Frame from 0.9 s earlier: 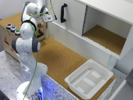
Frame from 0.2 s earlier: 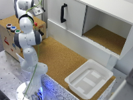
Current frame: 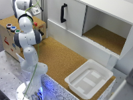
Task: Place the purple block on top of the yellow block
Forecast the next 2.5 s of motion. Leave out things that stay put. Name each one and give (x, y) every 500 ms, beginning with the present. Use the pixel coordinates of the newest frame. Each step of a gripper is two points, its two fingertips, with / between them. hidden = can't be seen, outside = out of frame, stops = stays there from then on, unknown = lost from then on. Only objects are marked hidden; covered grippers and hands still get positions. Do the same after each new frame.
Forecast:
gripper: (27, 18)/(24, 19) (24, 18)/(22, 19) (26, 19)/(24, 20) (29, 20)/(26, 21) (30, 20)/(27, 21) (29, 21)/(27, 22)

